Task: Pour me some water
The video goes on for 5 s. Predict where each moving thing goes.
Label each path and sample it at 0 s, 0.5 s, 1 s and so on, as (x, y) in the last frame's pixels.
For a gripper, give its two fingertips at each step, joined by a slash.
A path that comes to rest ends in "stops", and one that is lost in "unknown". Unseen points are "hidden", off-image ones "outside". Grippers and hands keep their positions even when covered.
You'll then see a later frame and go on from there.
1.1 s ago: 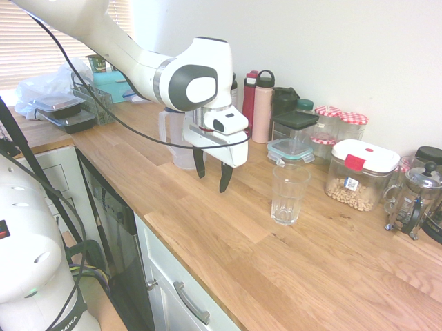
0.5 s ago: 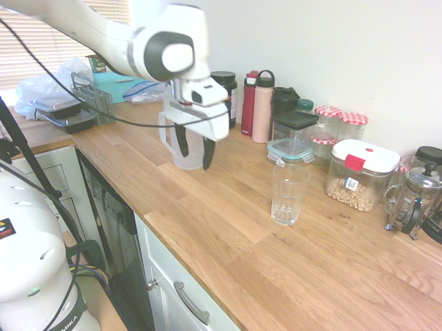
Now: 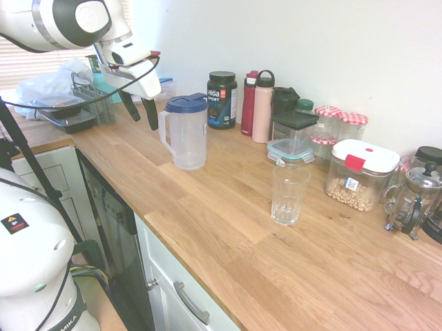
clear pitcher with blue lid: (186, 131) (186, 131) (186, 131) (187, 131) (189, 129) (178, 121) (191, 135) (241, 180) (301, 189) (327, 188) (339, 184)
gripper: (156, 126)/(140, 118) (174, 128)/(159, 120) (178, 128)/(163, 121) (176, 126)/(166, 122) (173, 124)/(172, 123) (165, 112)/(163, 112) (181, 123)/(178, 122) (247, 171)/(243, 171) (328, 173)/(324, 173) (339, 151)/(336, 152) (348, 138)/(345, 140)

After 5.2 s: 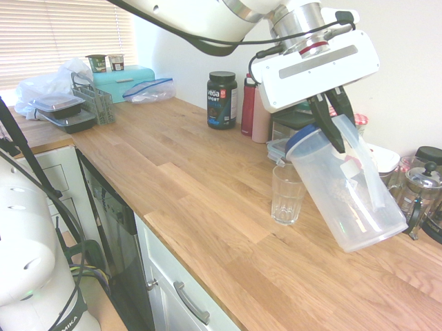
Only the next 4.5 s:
clear pitcher with blue lid: (345, 183) (352, 187) (357, 190) (350, 186) (343, 183) (254, 152) (204, 128) (193, 122) (189, 126) (189, 131)
gripper: (346, 140)/(343, 142) (348, 143)/(345, 145) (370, 149)/(365, 150) (353, 175)/(349, 175) (338, 170)/(334, 169) (233, 147)/(230, 146) (177, 113)/(176, 113) (178, 113)/(177, 113) (166, 119)/(165, 118) (169, 121)/(168, 121)

